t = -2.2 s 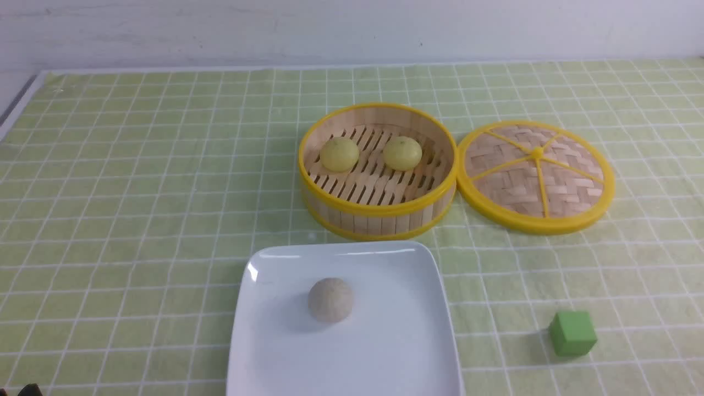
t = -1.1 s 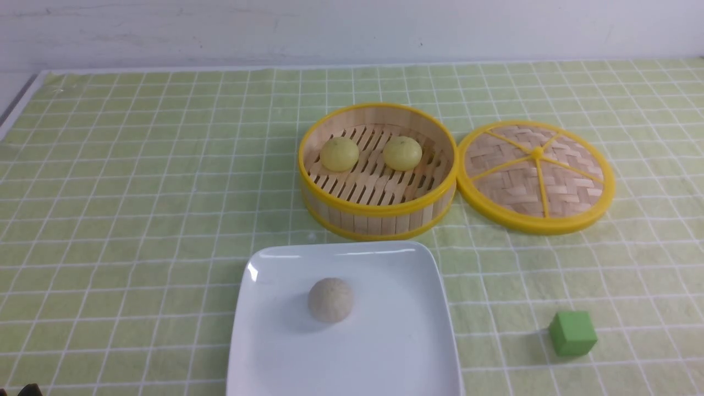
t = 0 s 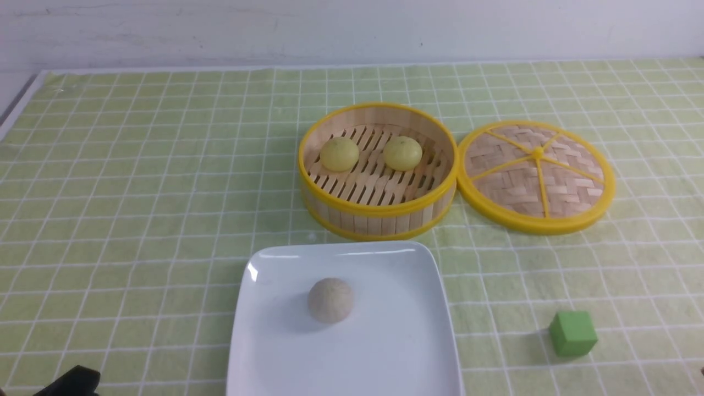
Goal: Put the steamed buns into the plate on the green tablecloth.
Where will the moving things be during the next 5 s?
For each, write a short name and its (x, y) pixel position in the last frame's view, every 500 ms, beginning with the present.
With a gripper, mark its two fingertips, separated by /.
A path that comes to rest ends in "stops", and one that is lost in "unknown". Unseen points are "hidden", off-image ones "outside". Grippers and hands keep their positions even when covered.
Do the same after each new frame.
yellow steamed bun: (403, 153) (403, 153) (403, 153) (403, 153) (403, 154) (395, 224) (385, 299) (381, 329) stops
robot's left gripper: outside/(84, 377) outside/(63, 395) outside outside outside outside outside (62, 389)/(81, 383) (103, 287)/(103, 287) (270, 166)/(273, 165) (315, 135)/(346, 135)
robot's right gripper: outside outside (553, 326)/(561, 326) (422, 187)/(449, 182) (396, 154)/(416, 147) (408, 158)/(410, 157) (377, 319)/(384, 314) (387, 275)/(407, 258) (622, 302)/(622, 302) (650, 366)/(650, 366) (644, 356)/(646, 355)

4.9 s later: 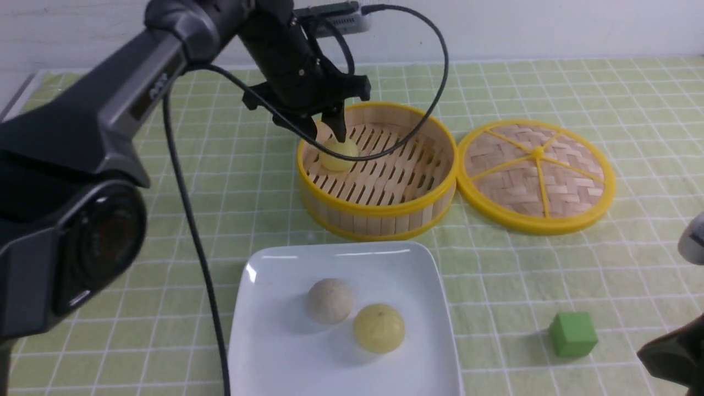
yellow steamed bun: (339, 154) (339, 157) (345, 77) (256, 242) (264, 342) (273, 357) (279, 369) stops
robot's left gripper: (317, 136)/(344, 135) (327, 165)/(351, 166) (339, 79)/(341, 79) (249, 247)/(251, 247) (249, 350)/(267, 349) (261, 316)/(299, 313) (275, 296)/(285, 295) (280, 295)/(280, 295) (279, 290)/(280, 290) (280, 272)/(281, 272) (211, 239)/(211, 239)
robot's right gripper: (648, 361)/(649, 360) (642, 353)/(643, 352) (639, 356)/(642, 354) (638, 359)/(642, 356) (638, 360)/(642, 356) outside outside (699, 344)/(699, 344) (698, 346)/(699, 345) outside outside

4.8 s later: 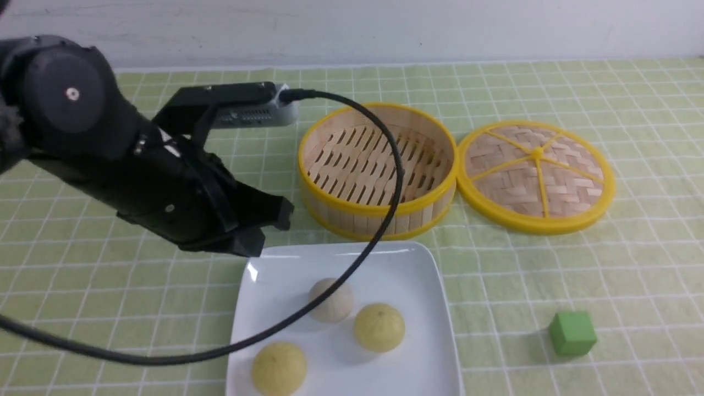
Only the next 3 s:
robot's left gripper: (256, 247)/(257, 247) (129, 300)/(129, 300) (91, 275)/(92, 275) (95, 285)/(97, 285) (26, 382)/(30, 382) outside outside

